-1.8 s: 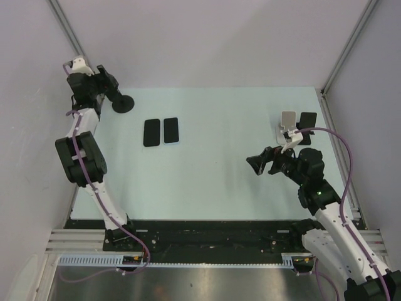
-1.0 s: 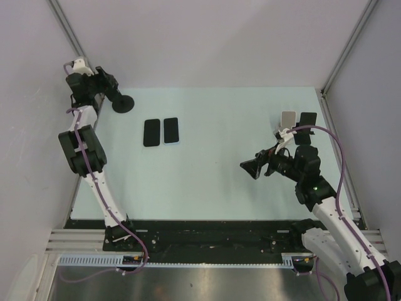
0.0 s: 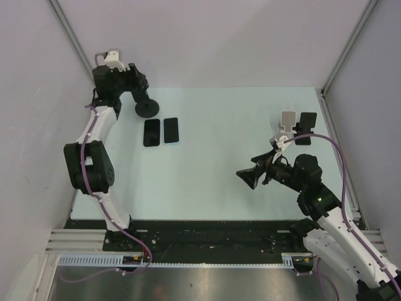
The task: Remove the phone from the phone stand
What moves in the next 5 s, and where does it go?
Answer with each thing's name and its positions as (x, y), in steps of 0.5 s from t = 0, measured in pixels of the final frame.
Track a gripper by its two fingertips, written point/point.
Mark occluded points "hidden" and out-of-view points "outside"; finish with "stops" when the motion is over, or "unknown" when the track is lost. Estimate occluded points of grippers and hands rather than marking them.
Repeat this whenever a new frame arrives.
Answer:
black smartphone: (137, 87) (188, 114) (207, 165) (212, 178) (212, 180) (212, 181) (211, 182) (209, 182) (208, 181) (203, 177) (193, 163)
black round-base phone stand: (145, 100) (197, 121) (213, 173) (215, 184) (215, 185) (217, 186) (217, 187) (217, 187) (215, 184) (216, 180) (224, 172)
robot's left gripper: (129, 75)/(145, 75) (179, 93)/(196, 99) (203, 143)/(218, 152) (205, 157)/(220, 165) (206, 160)/(221, 168) (207, 161)/(221, 171) (206, 163)/(219, 174) (204, 166)/(214, 178) (204, 165)/(216, 176) (210, 163)/(220, 175) (183, 145)/(199, 154)
robot's right gripper: (237, 172)/(251, 159) (240, 170)/(255, 159) (224, 185)/(240, 172) (214, 186)/(226, 176) (213, 179)/(218, 175) (215, 181)/(219, 178) (216, 184)/(219, 180) (217, 181)/(220, 178) (214, 178)/(218, 175) (215, 172)/(219, 170) (224, 167)/(231, 163)

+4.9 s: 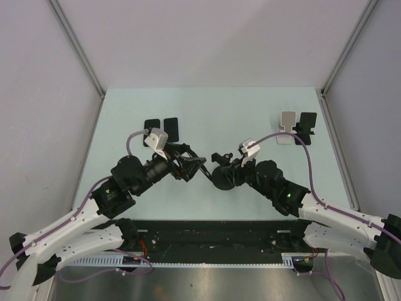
black smartphone: (198, 165) (174, 157) (159, 159) stops
black round-base phone stand: (224, 172) (225, 172) (226, 171) (227, 172) (230, 173) (231, 173) (232, 171) (243, 152) (263, 129) stops
robot's left gripper: (190, 147)/(205, 157) (156, 138)/(176, 143) (146, 145)/(165, 148) stops
robot's right gripper: (223, 167)/(227, 165) (225, 170)/(243, 162) (219, 167)/(238, 162) (221, 165)/(235, 162) (231, 164)/(238, 163) (234, 165)/(240, 164) (241, 162)/(241, 162) (254, 136)/(254, 136) (280, 114)/(280, 114) (279, 112)/(279, 112) (274, 112)/(284, 110)

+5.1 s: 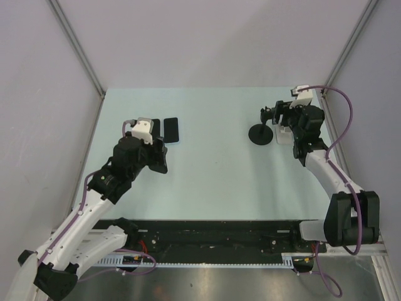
black smartphone: (159, 159) (166, 162) (177, 166) (192, 173) (199, 170) (218, 161) (226, 159) (228, 159) (228, 160) (227, 162) (198, 178)
robot's left gripper: (146, 145)/(165, 148) (154, 148)/(172, 149) (167, 152)/(182, 151) (184, 159)/(200, 160) (184, 155)/(202, 157) (181, 154)/(198, 159) (205, 168)/(223, 178) (214, 167)/(235, 178) (216, 169)/(235, 178) (215, 169)/(233, 177) (209, 157)/(209, 157)
robot's right gripper: (273, 108)/(290, 105) (237, 123)/(256, 114) (189, 185)/(200, 167) (188, 173)/(196, 164) (194, 167)/(196, 166) (218, 158)/(219, 158) (228, 154)/(229, 155) (228, 156)/(229, 156) (227, 157)/(228, 157) (225, 153)/(234, 155) (254, 146)/(269, 148)

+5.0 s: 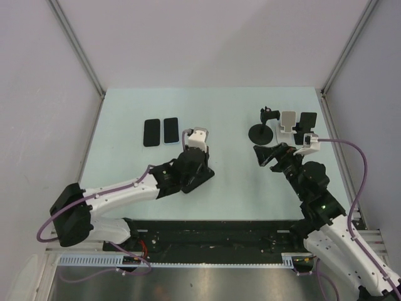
black smartphone: (196, 179) (195, 180) (195, 180) (195, 180) (195, 181) (195, 182) (198, 184) (215, 175) (211, 177) (209, 177) (209, 173)
robot's left gripper: (208, 155)/(208, 155) (193, 155)/(212, 157) (167, 168)/(188, 166) (134, 153)/(157, 150) (116, 156)/(141, 152) (116, 156)/(141, 151) (124, 156)/(147, 153) (167, 171)/(184, 167) (191, 174)/(205, 168) (200, 176)/(205, 173) (207, 172)/(207, 172)
robot's right gripper: (255, 146)/(271, 149) (239, 160)/(257, 157) (209, 174)/(224, 163) (204, 185)/(207, 166) (202, 185)/(201, 167) (202, 191)/(200, 174) (202, 192)/(207, 178) (213, 182)/(225, 176) (207, 182)/(219, 179) stops

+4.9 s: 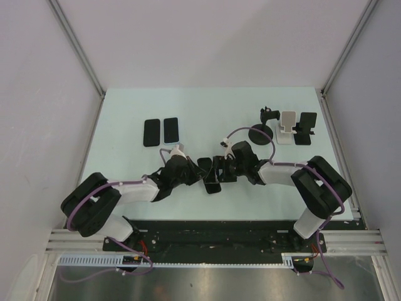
black smartphone: (209, 176) (204, 155) (197, 136) (195, 129) (193, 128) (190, 128) (188, 130) stops
robot's left gripper: (207, 173)/(207, 173) (202, 152)/(203, 152) (192, 131)/(192, 131) (193, 125)/(193, 125) (191, 125)/(191, 125) (184, 126)/(187, 125) (178, 127)/(186, 124) (177, 128)/(191, 123) (184, 133)/(202, 131) (200, 142)/(218, 142) (198, 140)/(215, 140)
robot's right gripper: (205, 181)/(216, 180) (212, 170)/(228, 161) (269, 151)/(293, 143) (286, 156)/(313, 152) (291, 155)/(319, 153) stops

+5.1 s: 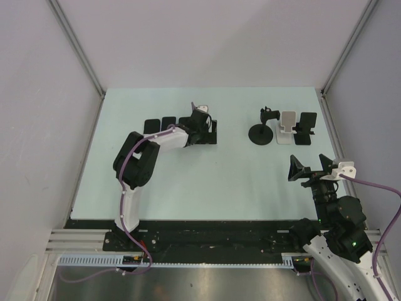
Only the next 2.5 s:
robot's left gripper: (197, 140)/(215, 140) (195, 139)/(213, 139) (181, 123)/(201, 121) (116, 132)/(138, 126) (95, 156)/(118, 150) (93, 158)/(117, 151)
robot's right gripper: (292, 155)/(320, 154) (293, 155)/(320, 154) (297, 155)/(324, 155) (304, 154)/(331, 157) (310, 154)/(338, 159) (312, 153)/(340, 159)

